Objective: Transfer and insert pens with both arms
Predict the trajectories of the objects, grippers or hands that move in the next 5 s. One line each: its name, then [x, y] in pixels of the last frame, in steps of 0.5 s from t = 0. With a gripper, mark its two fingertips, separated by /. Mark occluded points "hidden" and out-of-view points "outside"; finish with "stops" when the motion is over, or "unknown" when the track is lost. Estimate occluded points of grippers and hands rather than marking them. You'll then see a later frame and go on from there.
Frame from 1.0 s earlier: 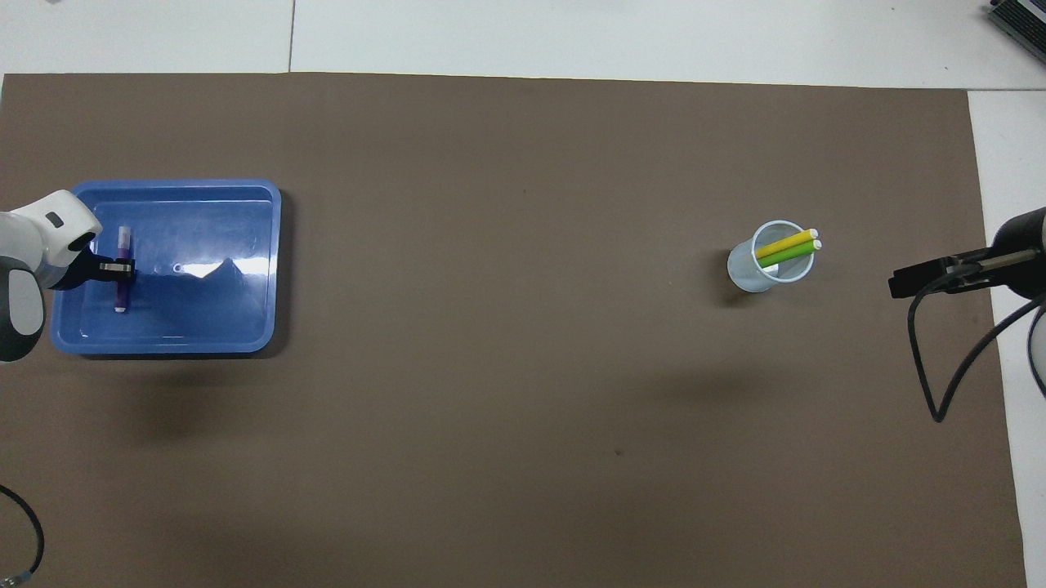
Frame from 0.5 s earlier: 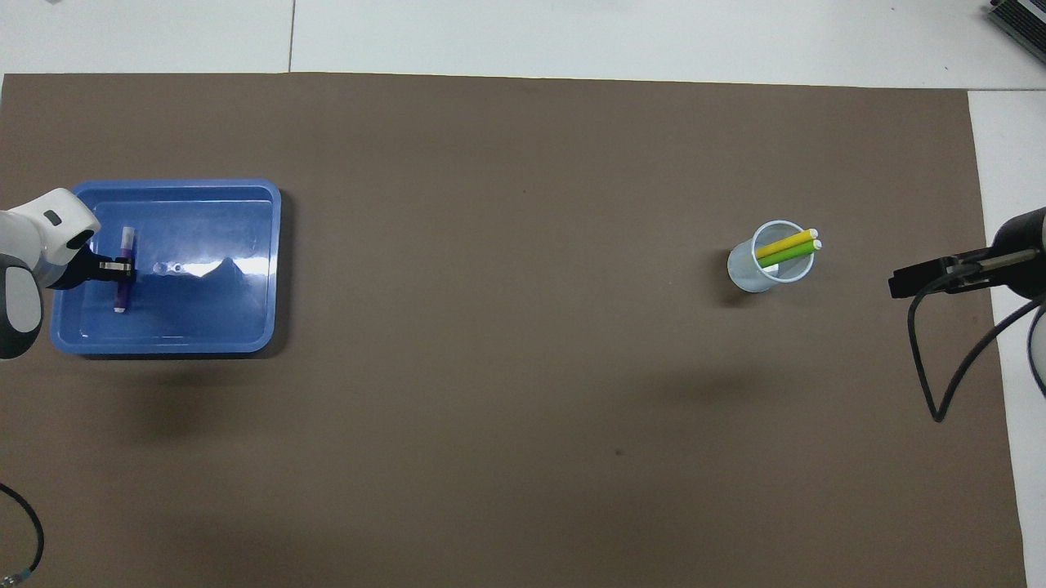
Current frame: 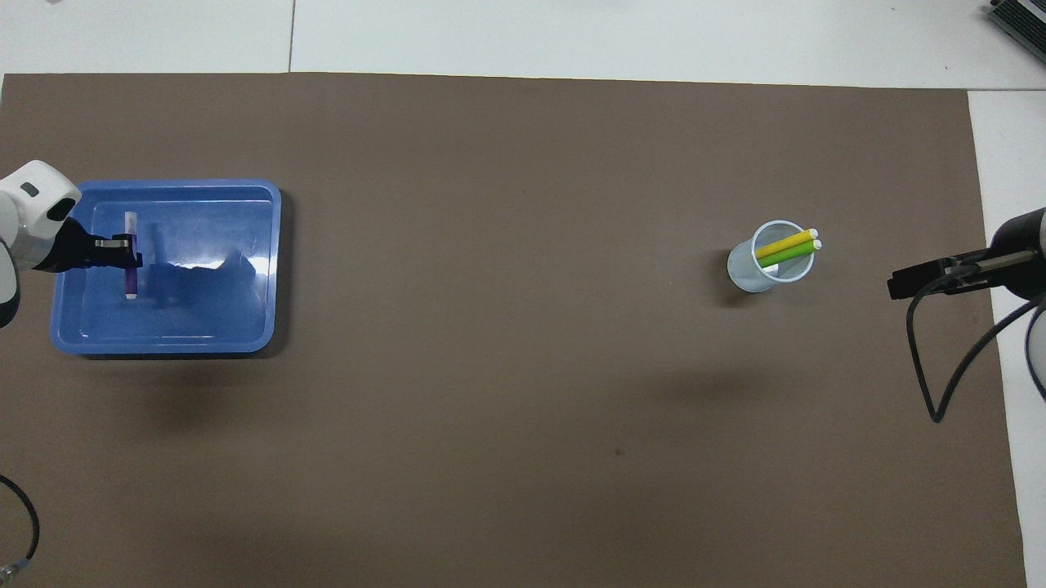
purple pen: [131, 256] [186, 241] [243, 224] [319, 219] [456, 235] [559, 248] [620, 246] [640, 240] [647, 242] [654, 244] [657, 246]
robot's left gripper: [134, 258]/[124, 259] [188, 229]/[179, 235] [249, 212]/[242, 221] [324, 209]/[321, 220] [453, 227]/[453, 240] [554, 238]/[556, 252] [609, 236]/[611, 250] [628, 229]/[631, 243] [636, 228]/[639, 242] [641, 230]/[644, 244] [647, 229]/[651, 248]
robot's right gripper: [976, 277]/[896, 289] [971, 283]/[892, 295] [946, 283]/[872, 291] [853, 263]/[794, 257] [751, 241]/[699, 231] [705, 236]/[655, 227] [684, 240]/[640, 231] [674, 236]/[640, 229] [666, 234]/[642, 229] [660, 235]/[648, 232] [671, 239]/[660, 236]

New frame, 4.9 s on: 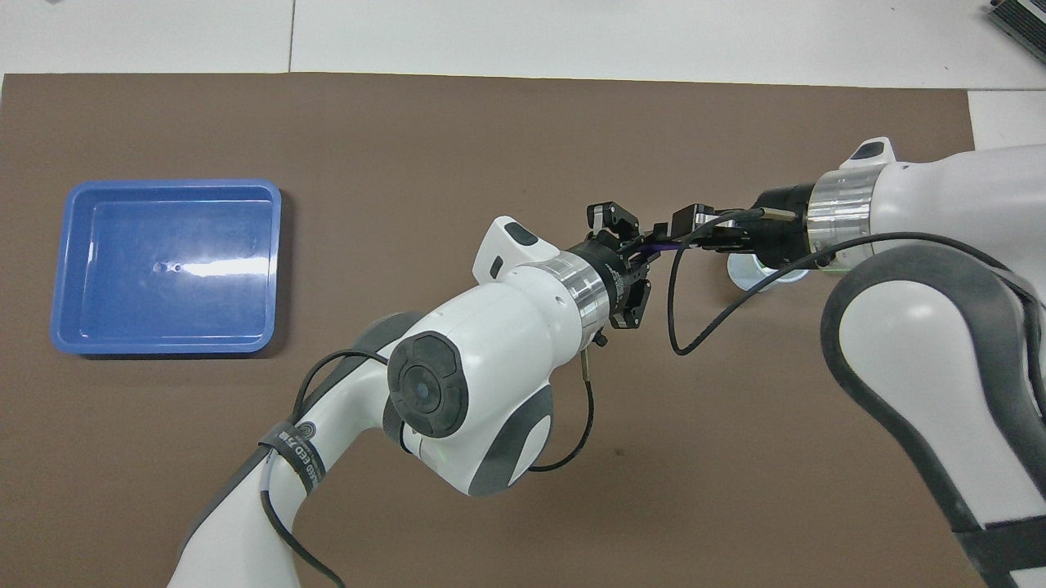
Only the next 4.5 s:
purple pen: [659, 245] [658, 249] [699, 258] [795, 265] [817, 254] [792, 246] [784, 256] stops
robot's left gripper: [650, 233]/[652, 247] [614, 198]/[629, 263] [529, 176]/[540, 252] [424, 164]/[416, 239] [338, 203]/[299, 267] [277, 261]/[212, 303] [252, 265]/[181, 299] [246, 251]/[174, 284] [231, 246]/[154, 266] [213, 251]/[131, 260]
robot's right gripper: [669, 237]/[657, 235] [680, 240]/[669, 238] [723, 247]/[711, 246] [821, 253]/[807, 254] [849, 238]/[834, 240] [817, 230]/[797, 232] [865, 217]/[800, 223] [941, 237]/[863, 244] [951, 259]/[871, 266] [948, 260]/[867, 268]

